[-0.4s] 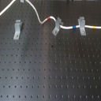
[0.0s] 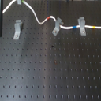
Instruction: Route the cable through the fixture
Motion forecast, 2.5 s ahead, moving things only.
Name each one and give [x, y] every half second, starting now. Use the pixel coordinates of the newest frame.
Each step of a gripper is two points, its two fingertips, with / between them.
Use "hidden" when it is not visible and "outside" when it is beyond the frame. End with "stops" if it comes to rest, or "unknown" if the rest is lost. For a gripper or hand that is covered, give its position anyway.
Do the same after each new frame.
white cable with colored bands: [45, 21] [48, 18] [49, 17] [48, 19] [48, 20] [49, 21]
robot gripper: [20, 4]/[20, 2] [18, 14]/[19, 11] [15, 20]/[15, 17] [11, 18]/[12, 16] [10, 23]/[11, 21] [10, 27]/[12, 25]

